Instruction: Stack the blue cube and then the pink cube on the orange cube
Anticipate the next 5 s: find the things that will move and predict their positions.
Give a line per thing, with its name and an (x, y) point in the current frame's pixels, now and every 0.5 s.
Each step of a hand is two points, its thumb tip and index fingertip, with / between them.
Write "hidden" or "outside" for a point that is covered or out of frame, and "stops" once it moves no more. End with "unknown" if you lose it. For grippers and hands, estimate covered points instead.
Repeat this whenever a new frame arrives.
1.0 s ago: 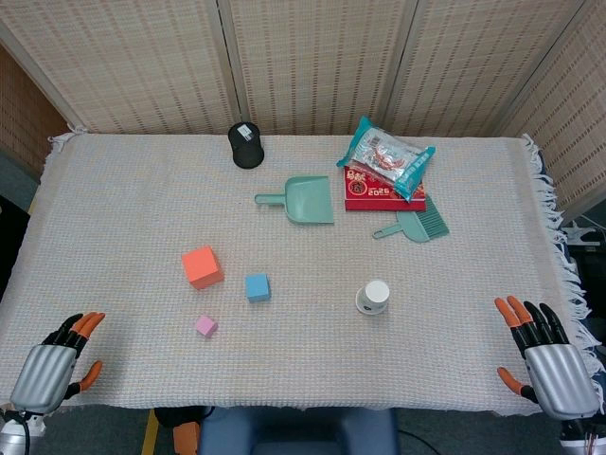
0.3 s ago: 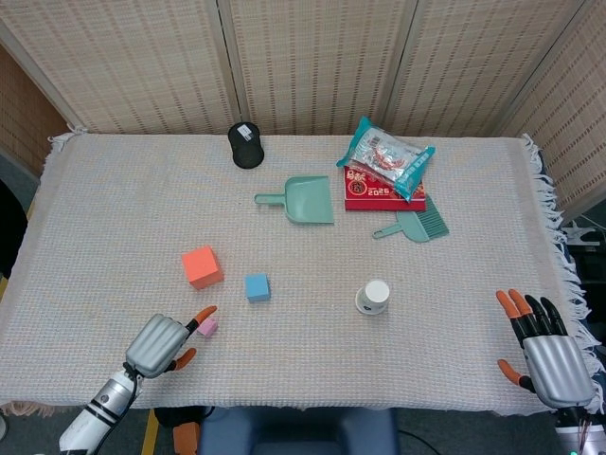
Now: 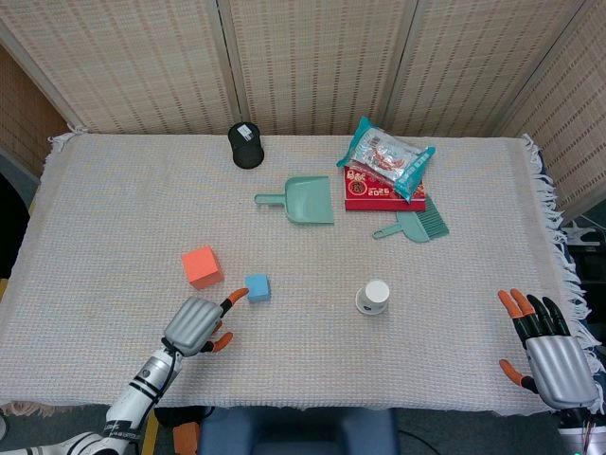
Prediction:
blue cube: (258, 288) (258, 288) (258, 288) (256, 285) (244, 281) (197, 260) stops
left robot hand: (231, 335)/(247, 290) (248, 310)/(259, 268) (252, 302)/(260, 263) (251, 300)/(257, 270) (239, 297)/(246, 265) (193, 276)/(195, 246) (196, 276)/(198, 246) (195, 274)/(197, 244) (197, 276)/(199, 242) (200, 286)/(203, 239) (190, 337)/(202, 296)

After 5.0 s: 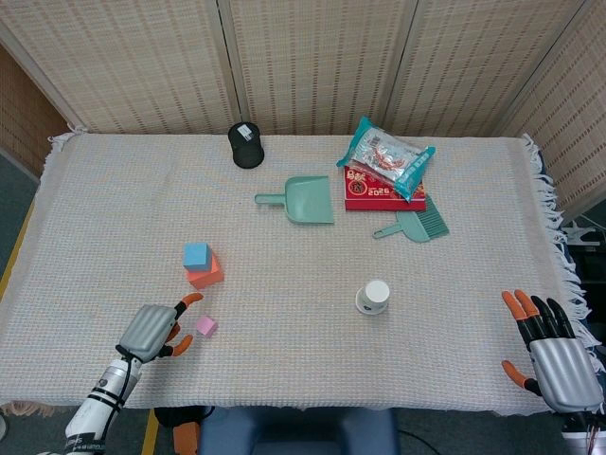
pink cube: (206, 326) (206, 326) (206, 327) (204, 326) (194, 309) (174, 264) (184, 253) (193, 252) (197, 251) stops
left robot hand: (190, 337)/(202, 296) (187, 341)/(202, 305) (199, 341)/(212, 312) (202, 335)/(211, 315) (193, 318)/(201, 298) (176, 275)/(181, 253) (187, 264)/(189, 243) (196, 263)/(199, 242) (199, 262)/(202, 240) (201, 263)/(205, 236) (205, 269)/(212, 231)

